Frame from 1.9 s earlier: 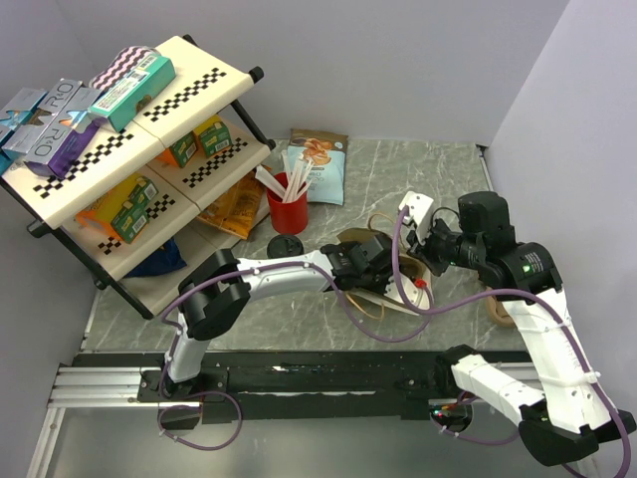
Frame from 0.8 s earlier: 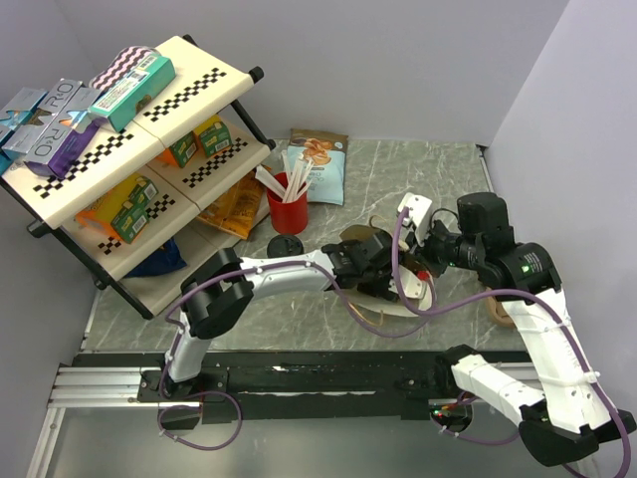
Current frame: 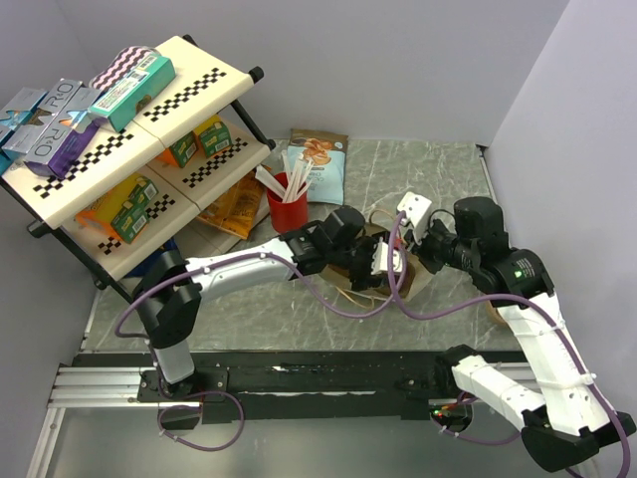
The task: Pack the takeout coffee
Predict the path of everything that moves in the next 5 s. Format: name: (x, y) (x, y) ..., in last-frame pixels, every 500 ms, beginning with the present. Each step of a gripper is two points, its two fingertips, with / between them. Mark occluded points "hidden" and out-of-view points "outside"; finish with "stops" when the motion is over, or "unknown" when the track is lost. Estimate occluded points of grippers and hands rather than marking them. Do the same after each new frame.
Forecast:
brown paper bag: (377, 266) (370, 266) (369, 263) (377, 253) (377, 260) (373, 265) (372, 257) (377, 242) (384, 226) stops
brown pulp cup carrier: (374, 270) (374, 269) hidden (376, 266) (375, 261) (372, 255) (374, 258) hidden hidden hidden hidden
robot's left gripper: (389, 259)/(386, 286) (401, 245)/(396, 275) (365, 201)/(363, 238) (359, 224)/(351, 258) (346, 285)/(344, 289) (343, 295)/(343, 295) (352, 273)/(351, 275) (354, 235)/(345, 276) (309, 213)/(319, 247) (290, 222)/(302, 252) (282, 227)/(295, 256)
robot's right gripper: (407, 246)/(407, 246) (411, 242)/(411, 242) (413, 229)/(413, 229) (415, 223)/(415, 223) (414, 220)/(414, 220) (406, 242)/(406, 242) (404, 237)/(404, 237) (414, 218)/(414, 218) stops

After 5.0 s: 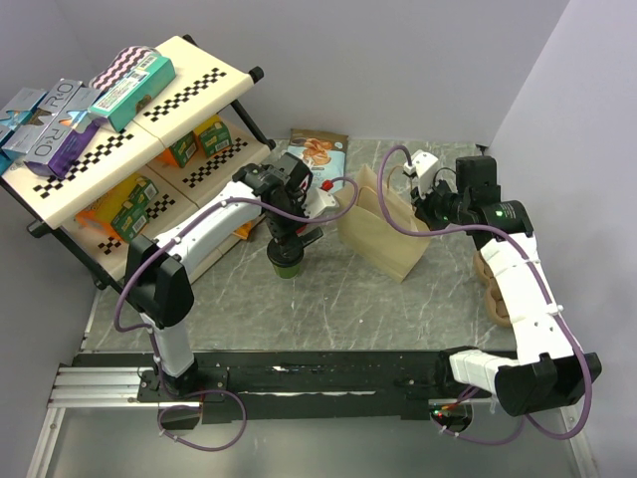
brown paper bag: (384, 226) (384, 226) (384, 226) (384, 226) (383, 227) (381, 229) (381, 233) (385, 242) (385, 242) (388, 248) (388, 255)
brown pulp cup carrier: hidden hidden hidden hidden hidden hidden (378, 246) (385, 252) (385, 254) (388, 259) hidden
green coffee cup with black lid: (286, 256) (286, 256) (286, 256) (286, 256) (288, 261) (302, 227) (318, 190) (343, 200) (366, 229) (383, 246) hidden
robot's left gripper: (282, 227)/(295, 256) (280, 231)/(293, 259) (280, 235)/(293, 262) (281, 238)/(292, 261) (282, 240)/(292, 263) (285, 210)/(293, 243) (291, 171)/(303, 207) (312, 175)/(318, 215) (344, 204)/(342, 243) (371, 226)/(363, 262) (374, 232)/(367, 267)
robot's right gripper: (417, 214)/(417, 214) (417, 214)/(417, 214) (417, 214)/(417, 214) (417, 214)/(417, 214) (417, 214)/(417, 214) (415, 220)/(415, 220) (418, 221)/(418, 221) (419, 217)/(419, 217) (417, 216)/(417, 216) (416, 220)/(416, 220) (418, 229)/(418, 229)

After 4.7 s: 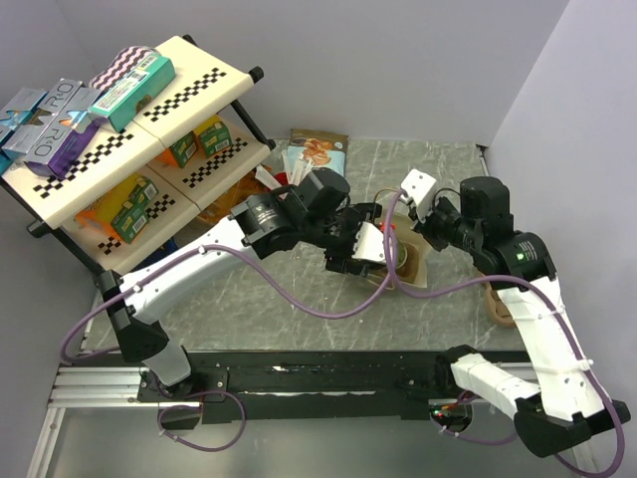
brown paper bag: (388, 251) (388, 257) (388, 263) (388, 265) stops
robot's left gripper: (373, 228)/(365, 264) (376, 235)/(367, 269) (373, 245)/(363, 276) (378, 240)/(369, 270) (369, 239)/(358, 268) (365, 243)/(352, 272) (364, 243)/(352, 271) (364, 240)/(353, 268) (363, 238)/(354, 266) stops
robot's right gripper: (415, 221)/(415, 221) (419, 228)/(419, 228) (427, 233)/(427, 233) (423, 239)/(423, 239) (422, 239)/(422, 239) (419, 234)/(419, 234) (412, 238)/(412, 238) (405, 246)/(405, 246) stops

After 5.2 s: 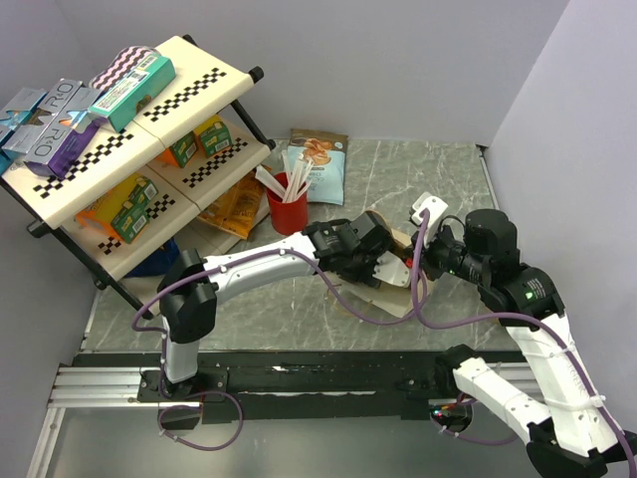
brown paper bag: (384, 268) (381, 264) (383, 266) (385, 265) (387, 263) (390, 260) (390, 256) (394, 252) (401, 244) stops
robot's left gripper: (366, 236)/(357, 265) (360, 237)/(353, 265) (365, 237)/(356, 265) (370, 237)/(361, 265) (375, 234)/(366, 269) (380, 234)/(371, 269) (383, 233)/(375, 269) (386, 230)/(379, 267) (394, 209)/(393, 249) (390, 188)/(398, 229) (386, 177)/(398, 218)
robot's right gripper: (404, 249)/(404, 249) (404, 251)/(404, 251) (407, 253)/(407, 253) (407, 254)/(407, 254) (414, 240)/(414, 240) (416, 233)/(416, 233) (416, 231)/(416, 231) (422, 222)/(422, 222) (435, 215)/(435, 215) (442, 217)/(442, 217) (433, 221)/(446, 213)

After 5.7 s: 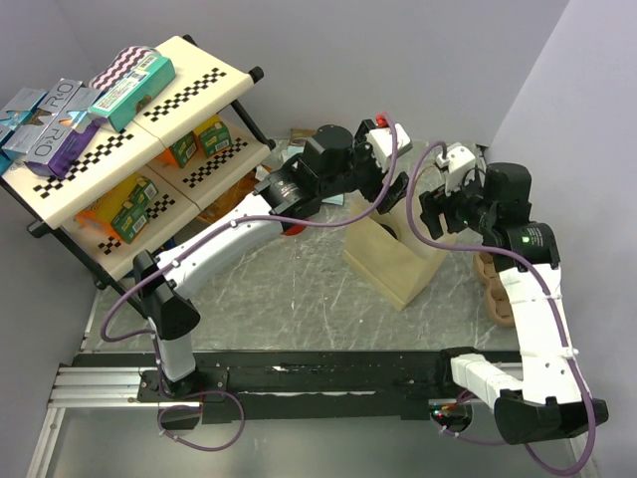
white wrapped straw: hidden hidden hidden hidden (300, 181) (300, 181) (300, 181) (315, 170) (337, 154) (356, 140) hidden
robot's left gripper: (389, 156)/(411, 190) (393, 143)/(416, 178) (388, 108)/(412, 147) (286, 153)/(306, 173) (302, 175)/(316, 191) (311, 173)/(319, 182) (315, 180)/(315, 180) (309, 156)/(309, 156) (315, 107)/(315, 107) (346, 114)/(346, 114) (402, 159)/(408, 194)
robot's right gripper: (422, 215)/(450, 198) (423, 207)/(457, 187) (428, 194)/(467, 173) (432, 181)/(472, 160) (434, 177)/(475, 156) (436, 179)/(478, 159) (437, 180)/(478, 160) (437, 179)/(479, 159) (441, 178)/(484, 159) (452, 171)/(498, 156) (454, 171)/(501, 157)

